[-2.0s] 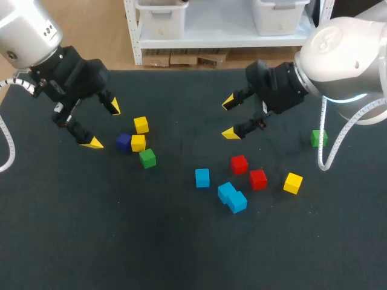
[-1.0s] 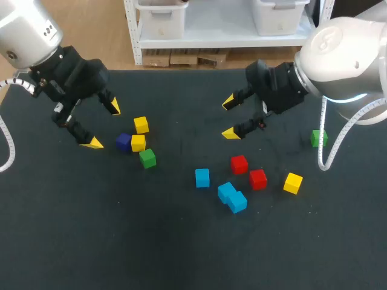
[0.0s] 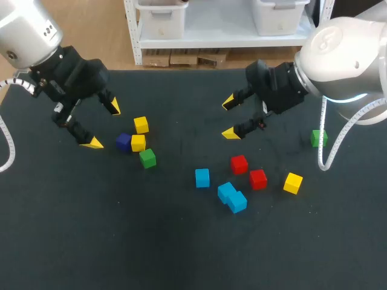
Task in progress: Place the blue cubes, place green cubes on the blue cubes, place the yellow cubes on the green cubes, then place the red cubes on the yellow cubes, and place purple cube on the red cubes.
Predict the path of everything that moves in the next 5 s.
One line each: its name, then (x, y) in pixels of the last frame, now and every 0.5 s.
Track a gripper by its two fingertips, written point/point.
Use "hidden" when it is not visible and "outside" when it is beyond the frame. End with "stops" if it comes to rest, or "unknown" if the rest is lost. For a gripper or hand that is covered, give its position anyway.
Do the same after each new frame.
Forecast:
light blue cube: (237, 202) (237, 202) (237, 202) (237, 202) (237, 202) (237, 202) (237, 202) (238, 201) (241, 196) stops
robot's right gripper: (225, 135)/(225, 108) (225, 137)/(224, 109) (236, 140)/(224, 111) (231, 145)/(218, 116) (227, 172)/(221, 140) (221, 192)/(217, 159) (221, 204)/(216, 171) (231, 207)/(226, 176) (240, 200)/(236, 168) (240, 202)/(233, 170) (232, 198)/(220, 167)

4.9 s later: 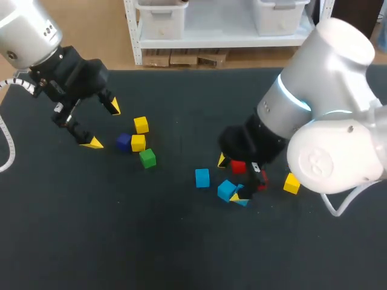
light blue cube: (227, 191) (227, 191) (226, 190) (226, 185) (219, 176) (216, 172) (216, 172) (217, 172) (217, 172) (217, 173) (216, 166)
robot's right gripper: (234, 199)/(223, 167) (230, 203)/(217, 172) (228, 197)/(223, 184) (228, 194)/(224, 181) (218, 184)/(219, 171) (215, 180)/(218, 168) (212, 183)/(215, 155) (221, 181)/(215, 150) (221, 182)/(212, 157) (221, 176)/(215, 164) (218, 169)/(216, 160)

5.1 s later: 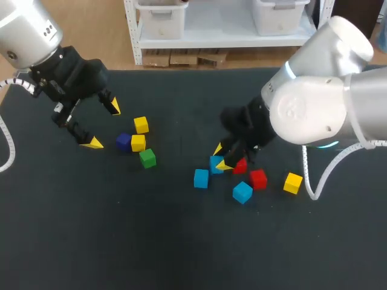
light blue cube: (216, 165) (210, 156) (207, 153) (204, 150) (201, 147) stops
robot's right gripper: (219, 167)/(217, 158) (212, 159)/(211, 149) (205, 149)/(204, 140) (203, 150)/(202, 140) (202, 150)/(201, 141) (201, 150)/(200, 140) (202, 150)/(201, 141) (202, 150)/(201, 141) (202, 153)/(200, 138) (209, 152)/(208, 124) (235, 162)/(219, 133)

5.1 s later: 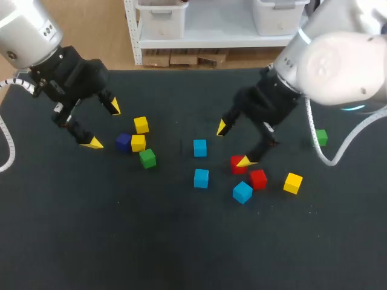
light blue cube: (242, 193) (242, 193) (242, 193) (242, 193) (241, 191) (233, 174) (225, 157) (220, 148) stops
robot's right gripper: (239, 164)/(220, 136) (255, 181)/(229, 155) (259, 201)/(233, 176) (255, 201)/(235, 183) (246, 193)/(237, 185) (233, 161)/(229, 151) (224, 151)/(223, 140) (223, 151)/(223, 140) (220, 153)/(220, 143) stops

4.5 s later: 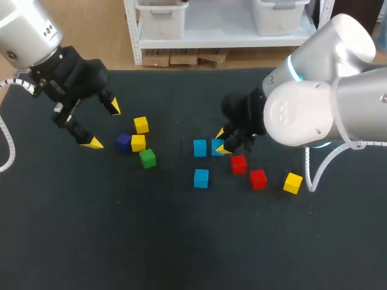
robot's left gripper: (116, 114)/(100, 145) (116, 114)/(100, 145) (116, 114)/(100, 145) (116, 114)/(100, 145) (116, 114)/(100, 145) (116, 114)/(100, 145) (116, 114)/(100, 145) (116, 114)/(100, 145) (116, 114)/(100, 145) (116, 114)/(100, 145) (143, 140)/(121, 172)
robot's right gripper: (220, 150)/(220, 141) (218, 151)/(218, 142) (219, 151)/(219, 141) (220, 151)/(219, 141) (219, 151)/(219, 141) (220, 154)/(220, 130) (233, 145)/(235, 117) (260, 143)/(260, 115) (276, 145)/(274, 117) stops

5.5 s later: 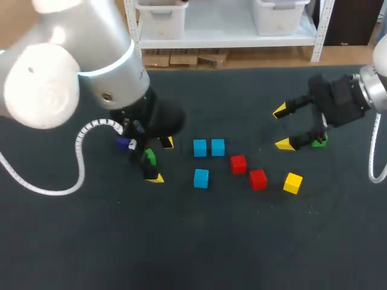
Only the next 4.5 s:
light blue cube: (201, 179) (201, 179) (201, 179) (201, 179) (198, 178) (181, 169) (177, 157) (178, 154) (180, 151) (182, 147)
robot's left gripper: (169, 147)/(159, 179) (185, 160)/(179, 190) (199, 160)/(192, 188) (201, 166)/(197, 186) (200, 173)/(198, 182) (179, 162)/(178, 171) (174, 150)/(173, 159) (178, 144)/(177, 152) (179, 142)/(179, 150) (181, 141)/(180, 150)

